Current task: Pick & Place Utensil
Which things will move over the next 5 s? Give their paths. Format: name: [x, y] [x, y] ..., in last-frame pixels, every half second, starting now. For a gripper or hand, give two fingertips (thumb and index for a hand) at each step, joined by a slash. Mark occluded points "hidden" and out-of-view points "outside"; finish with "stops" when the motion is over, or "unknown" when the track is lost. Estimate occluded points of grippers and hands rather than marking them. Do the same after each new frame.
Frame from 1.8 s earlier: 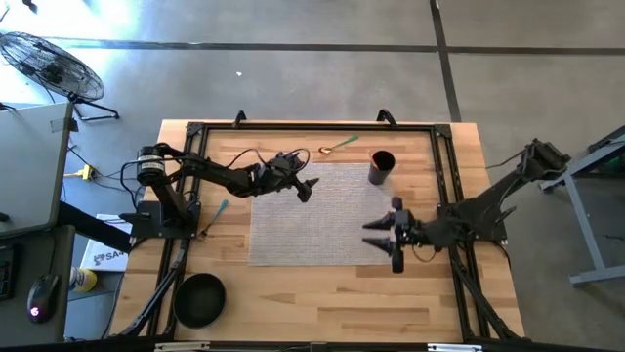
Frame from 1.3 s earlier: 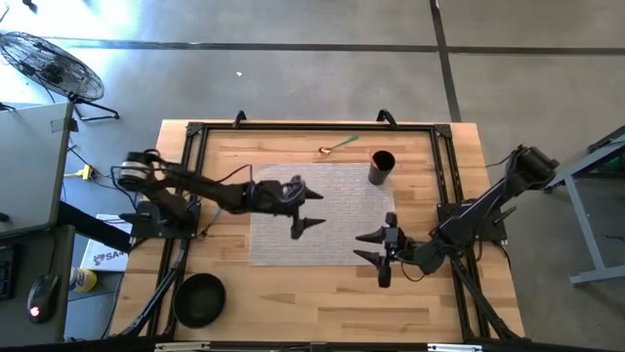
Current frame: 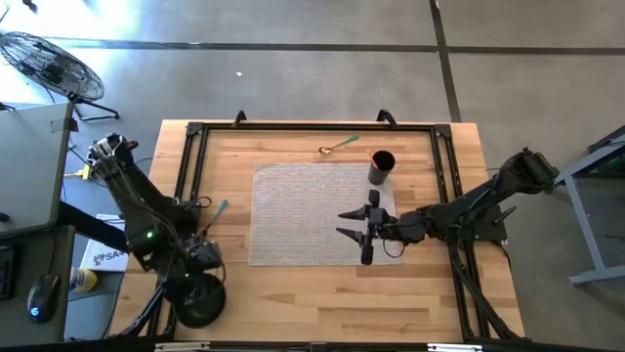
black bowl: [199, 300] [199, 300] [199, 300] [199, 299] [198, 298] [198, 296] [204, 297] [214, 300] [228, 296] [248, 277] [270, 243]
robot's left gripper: [216, 268]/[217, 293] [216, 273]/[217, 298] [199, 264]/[204, 288] [195, 262]/[201, 285] [187, 255]/[194, 277] [191, 265]/[195, 281] [193, 273]/[194, 279] [208, 279]/[209, 282] [225, 272]/[225, 273] [241, 262]/[241, 262] [265, 225]/[265, 225]

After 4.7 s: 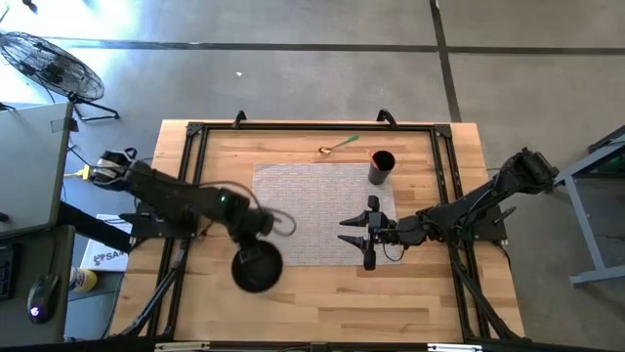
black bowl: [257, 267] [278, 228] [299, 212] [316, 200] [325, 197] [324, 198] [322, 198] stops
robot's left gripper: [253, 247]/[253, 248] [271, 213]/[271, 213] [296, 194]/[296, 194] [306, 188]/[306, 189] [313, 187]/[313, 187] [309, 188]/[310, 189] [309, 191]/[310, 192] [308, 190]/[309, 191] [308, 184]/[308, 185] stops
robot's right gripper: [338, 236]/[339, 224] [338, 236]/[339, 225] [338, 241]/[339, 229] [344, 264]/[342, 252] stops

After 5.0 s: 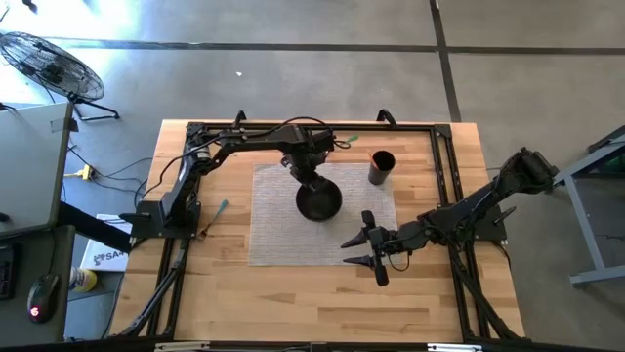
blue-handled utensil: [213, 220] [213, 220] [213, 220] [213, 220] [213, 220] [213, 220] [213, 220] [213, 220] [214, 221] [233, 217] [243, 211]
robot's left gripper: [306, 185]/[310, 189] [306, 182]/[311, 186] [305, 166]/[309, 172] [291, 137]/[295, 143] [282, 140]/[287, 147] [238, 164]/[245, 169] [210, 203]/[216, 207] [208, 215]/[215, 219] [213, 221]/[217, 223] [229, 216]/[231, 217] [240, 212]/[242, 213]

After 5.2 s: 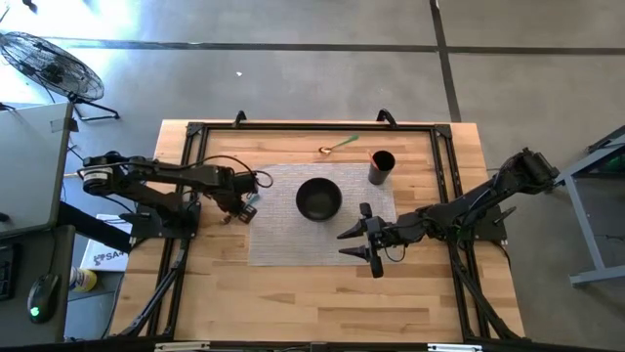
blue-handled utensil: [240, 209] [241, 209] [243, 211] [245, 213] [246, 213] [258, 205] [288, 186] [320, 183] [325, 188] [328, 192] [329, 194]
robot's left gripper: [236, 211]/[238, 212] [235, 211]/[236, 213] [240, 209]/[242, 210] [239, 211]/[240, 213] [238, 213]/[240, 214] [241, 206]/[241, 206] [290, 187]/[290, 187] [320, 184]/[320, 184] [324, 193]/[324, 193] [324, 194]/[327, 198] [330, 185]/[335, 192]

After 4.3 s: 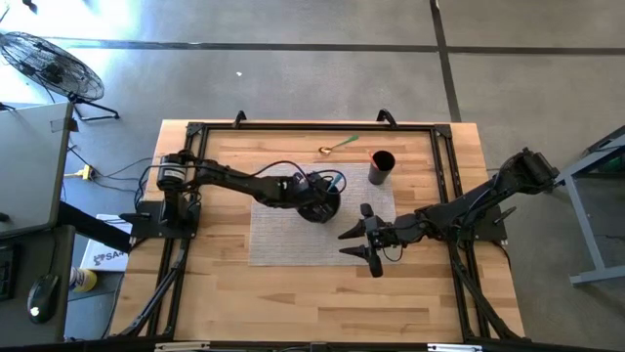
human hand: outside outside outside outside outside outside [278, 350]/[291, 332] [283, 347]/[297, 332] [289, 340]/[300, 328] [292, 341]/[301, 326] [296, 344]/[304, 330]
robot's left gripper: [324, 195]/[326, 196] [333, 192]/[338, 198] [320, 163]/[326, 169] [331, 136]/[337, 141] [327, 137]/[332, 141] [321, 132]/[325, 136] [323, 142]/[325, 147] [318, 148]/[318, 155] [319, 148]/[317, 155] [323, 150]/[320, 157] [325, 151]/[322, 157]
robot's right gripper: [340, 250]/[338, 239] [340, 252]/[338, 240] [340, 251]/[339, 240] [339, 248]/[338, 237] [339, 249]/[339, 238] [332, 216]/[333, 206] [330, 186]/[333, 176] [334, 179]/[337, 170] stops

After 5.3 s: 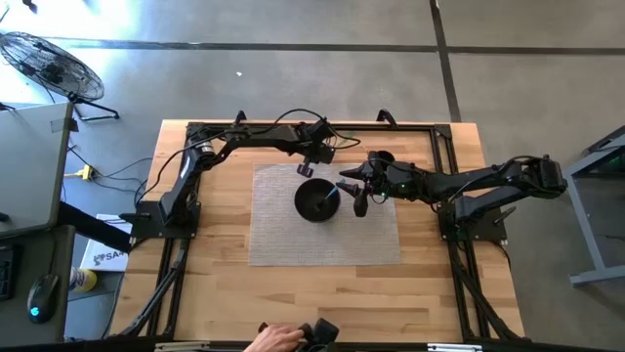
green-handled gold spoon: [336, 145] [334, 145] [318, 149] [300, 158] [279, 176] [267, 188] [265, 196] [269, 188] hidden [267, 184] [267, 183]
robot's left gripper: [322, 153]/[322, 155] [316, 152]/[316, 152] [299, 150]/[299, 150] [274, 164]/[274, 164] [250, 190]/[250, 190] [253, 209]/[253, 209] [251, 211]/[251, 219] [251, 195]/[254, 204] [254, 188]/[258, 195] [263, 184]/[271, 191] [264, 182]/[271, 188]
robot's right gripper: [336, 183]/[339, 174] [336, 184]/[339, 175] [335, 186]/[338, 177] [335, 201]/[337, 191] [338, 228]/[338, 217] stops

